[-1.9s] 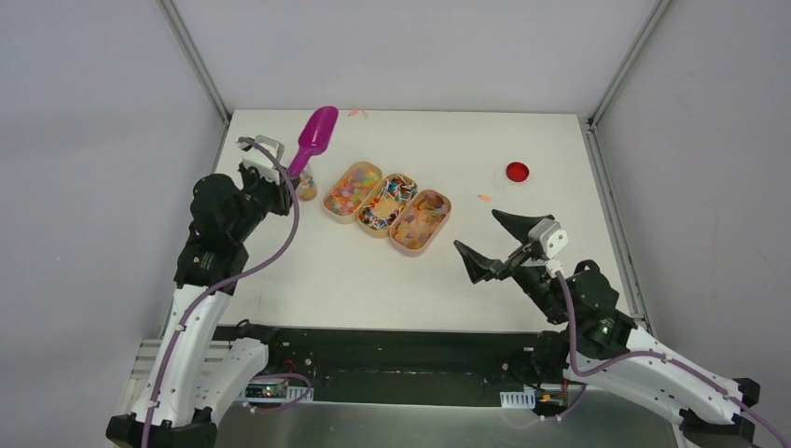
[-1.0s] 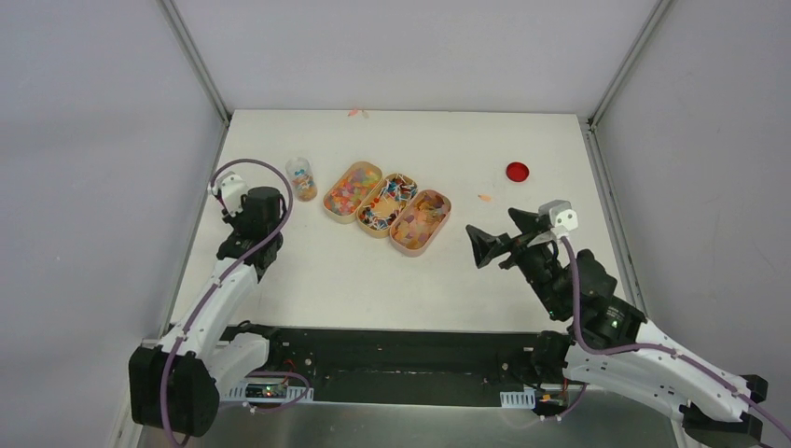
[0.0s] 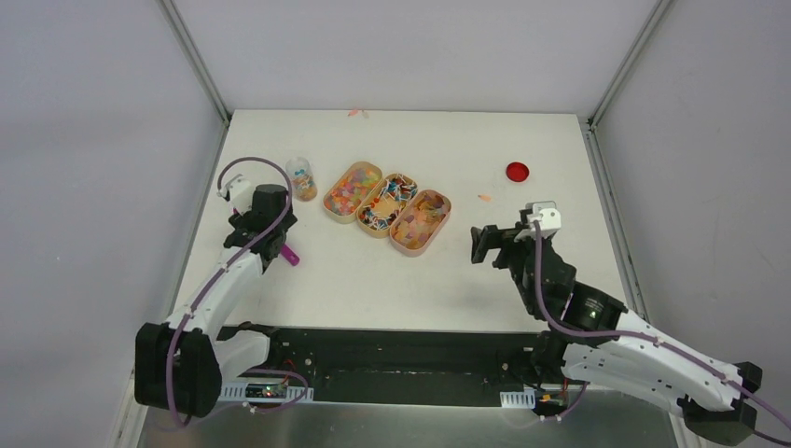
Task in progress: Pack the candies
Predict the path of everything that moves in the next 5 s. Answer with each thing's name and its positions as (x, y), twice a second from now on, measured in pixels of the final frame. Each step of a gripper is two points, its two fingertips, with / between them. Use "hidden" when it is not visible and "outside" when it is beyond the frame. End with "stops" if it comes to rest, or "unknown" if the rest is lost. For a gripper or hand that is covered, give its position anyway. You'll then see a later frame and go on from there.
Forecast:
red jar lid: (518, 172) (518, 172) hidden hidden (517, 173) (513, 175) (506, 178) (487, 183) (457, 196) (440, 202) (409, 209)
robot's left gripper: (262, 229)/(280, 215) (267, 203)/(302, 192) (289, 206)/(325, 208) (281, 206)/(319, 209) (281, 206)/(318, 209) (284, 205)/(319, 210) (283, 205)/(321, 210) (303, 206)/(337, 212) (314, 156)/(348, 171) (339, 171)/(364, 204) (357, 190)/(374, 231)
robot's right gripper: (474, 227)/(515, 223) (476, 194)/(517, 195) (491, 172)/(505, 172) (500, 166)/(509, 166) (501, 173)/(510, 173) (503, 173)/(504, 173) (497, 172)/(498, 172) (481, 176)/(482, 176) (451, 191)/(451, 191) (439, 199)/(439, 199) (410, 204)/(410, 204)

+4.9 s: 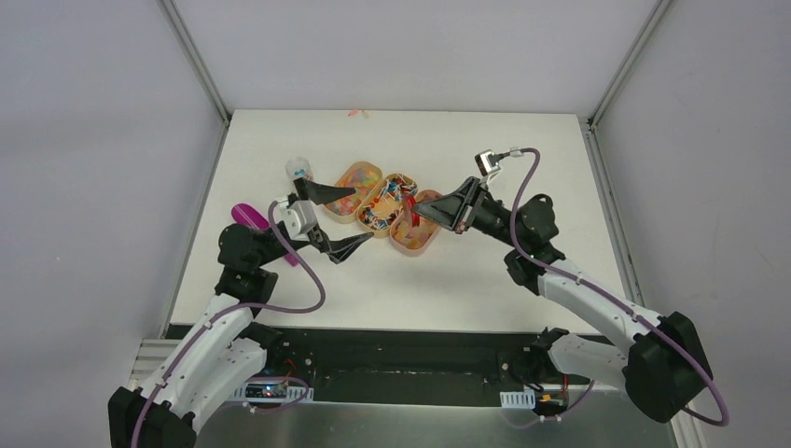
red jar lid: (412, 209) (394, 209) (383, 214) (385, 212) (386, 212) (392, 210) (399, 208) (405, 209) (408, 217) (399, 230) (389, 235)
robot's left gripper: (355, 189)/(373, 229) (370, 192)/(386, 236) (375, 188)/(390, 227) (380, 195)/(390, 228) (379, 192)/(391, 230) (380, 195)/(389, 226) (380, 197)/(389, 222) (380, 196)/(390, 229) (382, 203)/(386, 253) (385, 202)/(389, 252) (388, 207)/(390, 256)
robot's right gripper: (412, 205)/(412, 205) (395, 203)/(395, 203) (384, 207)/(384, 207) (389, 205)/(389, 205) (390, 206)/(390, 206) (390, 207)/(390, 207) (393, 209)/(391, 210) (407, 205)/(407, 205) (410, 224)/(410, 224) (399, 240)/(398, 239) (392, 243)/(392, 243)

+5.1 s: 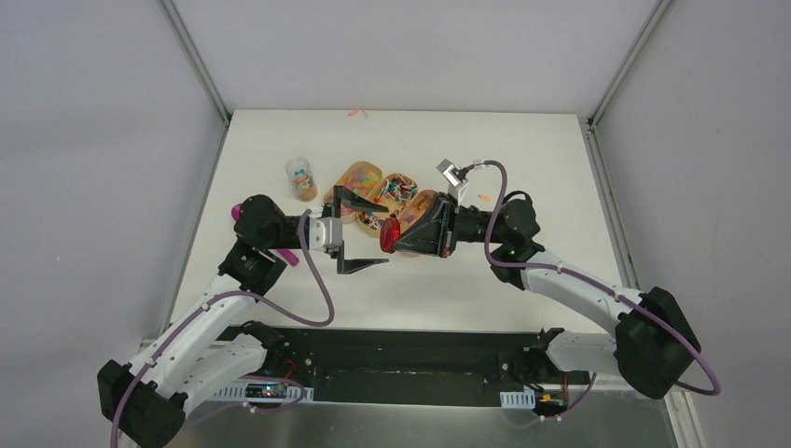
red jar lid: (389, 235) (389, 237) (388, 239) hidden hidden hidden (297, 168) (274, 181) (246, 192) (215, 192) hidden
robot's left gripper: (389, 209)/(390, 257) (391, 215)/(390, 256) (391, 222)/(390, 252) (383, 207)/(389, 234) (333, 167)/(352, 181) (287, 164)/(308, 173) (290, 159)/(310, 168) (285, 157)/(309, 165) (289, 155)/(313, 164) (210, 158)/(236, 151) (205, 193)/(225, 184)
robot's right gripper: (392, 243)/(392, 243) (390, 244)/(390, 244) (390, 245)/(389, 244) (419, 232)/(414, 214) (436, 232)/(445, 208) (437, 233)/(450, 209) (439, 227)/(456, 203) (441, 226)/(461, 202) stops

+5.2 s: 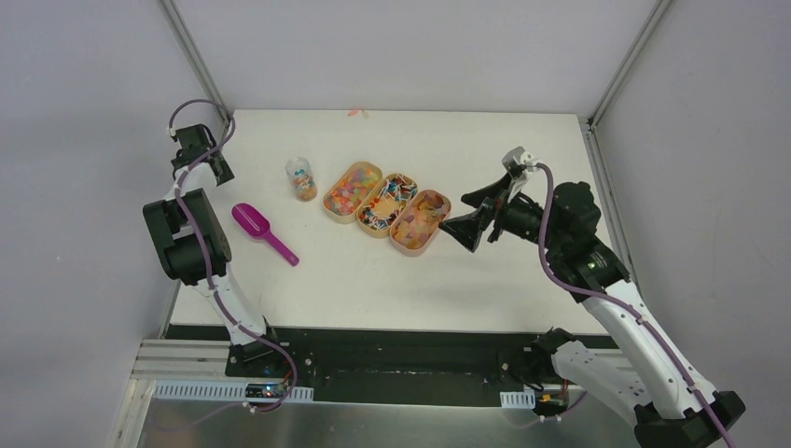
robot's left gripper: (199, 188)/(219, 178) (193, 195)/(209, 186) (199, 195)/(216, 187) (199, 188)/(217, 182) (206, 186)/(215, 183) (208, 185)/(214, 183) (209, 185)/(214, 183) (210, 184)/(213, 183) (210, 185)/(212, 184) (209, 185)/(210, 185) (228, 181)/(232, 179)
robot's right gripper: (440, 222)/(461, 197) (442, 220)/(463, 196) (444, 223)/(466, 199) (443, 222)/(466, 198) (444, 224)/(467, 200) (449, 226)/(474, 202) (450, 226)/(475, 200) (450, 226)/(475, 201) (456, 224)/(481, 197) (462, 231)/(487, 202) (464, 232)/(488, 203)

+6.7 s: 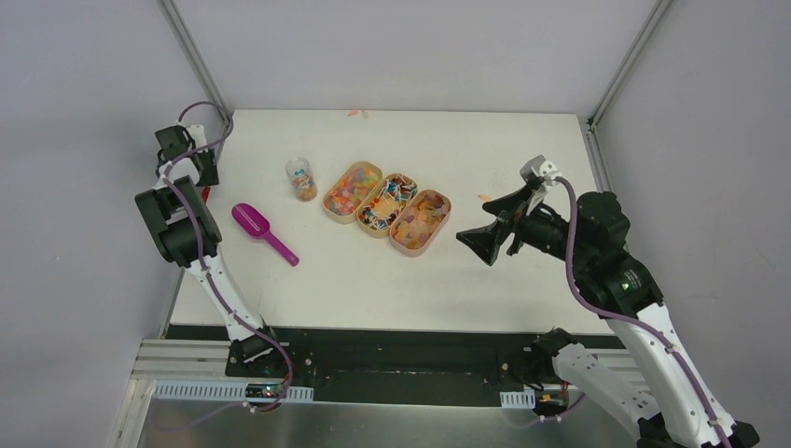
robot's left gripper: (200, 181)/(215, 179) (203, 187)/(218, 186) (210, 185)/(218, 184) (212, 180)/(212, 180) (213, 178)/(213, 178) (219, 146)/(224, 143) (203, 187)/(204, 187) (198, 190)/(198, 190) (202, 189)/(202, 189) (209, 185)/(209, 185) (228, 158)/(228, 158)

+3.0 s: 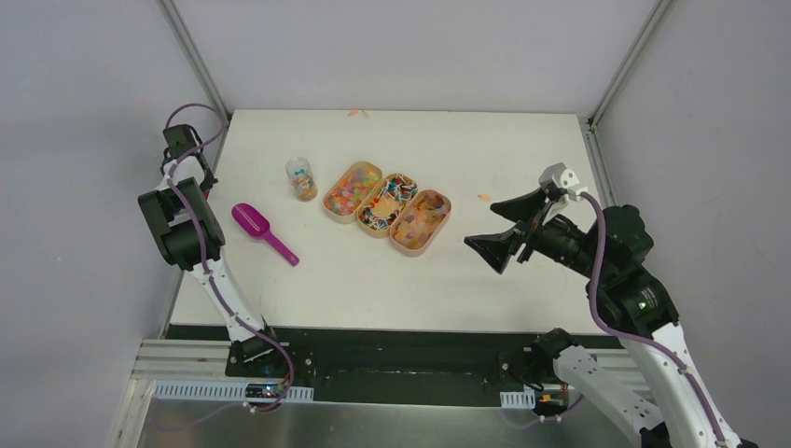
robot's left gripper: (203, 188)/(203, 188) (198, 190)/(198, 190) (202, 188)/(202, 188) (209, 185)/(209, 185) (226, 157)/(226, 157) (197, 190)/(210, 182) (183, 195)/(203, 184) (184, 193)/(205, 183) (186, 191)/(206, 186) (186, 191)/(205, 186) (194, 190)/(207, 187)
robot's right gripper: (466, 236)/(490, 206) (460, 232)/(485, 203) (460, 232)/(484, 204) (462, 233)/(486, 204) (463, 235)/(487, 205) (462, 234)/(486, 205) (455, 229)/(479, 202) (450, 224)/(475, 198) stops

